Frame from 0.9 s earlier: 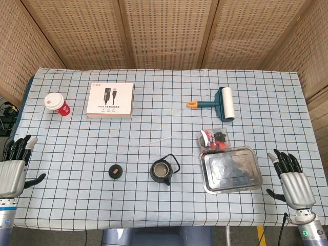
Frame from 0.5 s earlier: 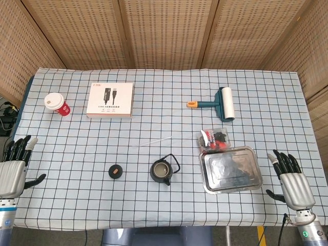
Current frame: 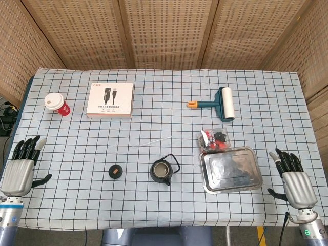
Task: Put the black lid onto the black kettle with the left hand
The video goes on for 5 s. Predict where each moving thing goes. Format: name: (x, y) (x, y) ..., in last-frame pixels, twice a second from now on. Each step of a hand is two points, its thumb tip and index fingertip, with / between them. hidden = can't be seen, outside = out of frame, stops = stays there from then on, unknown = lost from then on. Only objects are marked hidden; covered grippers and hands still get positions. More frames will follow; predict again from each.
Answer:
black round lid: (115, 172) (115, 172) (115, 172) (115, 172) (115, 172) (115, 172) (118, 169) (138, 166) (154, 166) (161, 168) (162, 170)
left robot hand: (51, 175)/(45, 140) (79, 176)/(82, 148) (100, 178)/(108, 154) (108, 180)/(118, 158) (112, 180)/(121, 160) (113, 180)/(121, 162) (116, 178)/(124, 159) (135, 173)/(146, 156) (151, 174)/(163, 158) (158, 176)/(170, 161) (159, 177)/(171, 162)
right robot hand: (268, 189)/(270, 153) (273, 187)/(276, 150) (277, 184)/(283, 148) (279, 183)/(286, 147) (279, 183)/(286, 146) (280, 182)/(287, 146) (281, 182)/(289, 145) (285, 180)/(296, 144) stops

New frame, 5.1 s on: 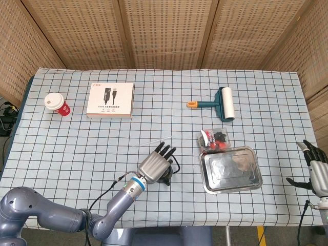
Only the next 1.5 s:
left robot hand: (159, 177)/(171, 161) (158, 177)/(173, 159) (155, 174)/(173, 155) (138, 170)/(155, 146)

